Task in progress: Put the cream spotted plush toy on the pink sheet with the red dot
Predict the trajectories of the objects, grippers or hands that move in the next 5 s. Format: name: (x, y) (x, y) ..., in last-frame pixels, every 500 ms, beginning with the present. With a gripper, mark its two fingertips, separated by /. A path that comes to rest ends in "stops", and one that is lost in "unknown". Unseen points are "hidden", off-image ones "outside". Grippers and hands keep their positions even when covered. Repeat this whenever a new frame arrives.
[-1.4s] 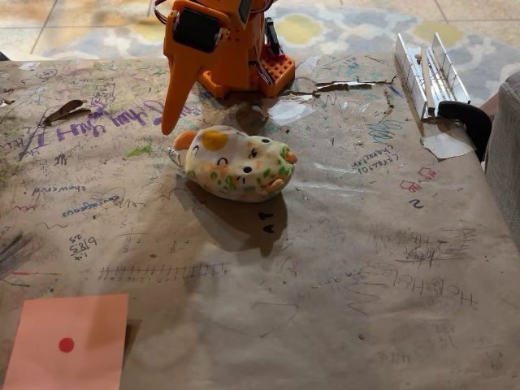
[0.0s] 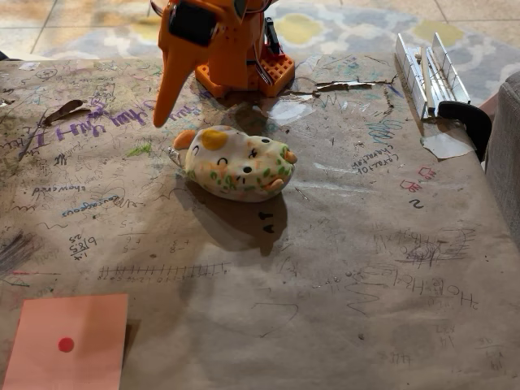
cream spotted plush toy: (237, 163) (232, 169) (227, 175) (222, 181) (123, 96) hidden hidden hidden hidden hidden (202, 218)
orange robot gripper: (157, 124)/(159, 127) (172, 135)/(183, 140) (188, 147)/(206, 154) (203, 158)/(230, 167) (120, 46)/(136, 59) outside outside outside outside outside outside

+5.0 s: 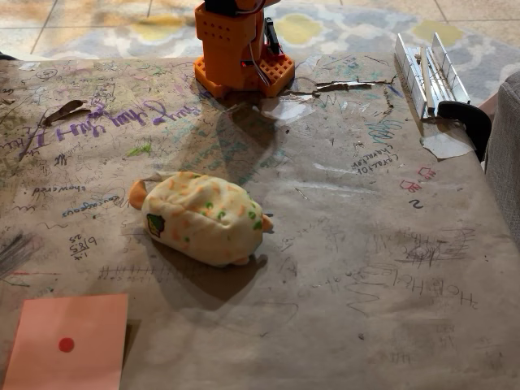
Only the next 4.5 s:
cream spotted plush toy: (202, 218) (201, 221) (199, 224) (197, 227) (176, 210) (158, 197) (149, 174) hidden hidden hidden
orange robot gripper: outside outside outside (178, 213)/(245, 239) (163, 196)/(207, 215) (150, 183)/(176, 197) (143, 160)/(162, 175) outside outside outside

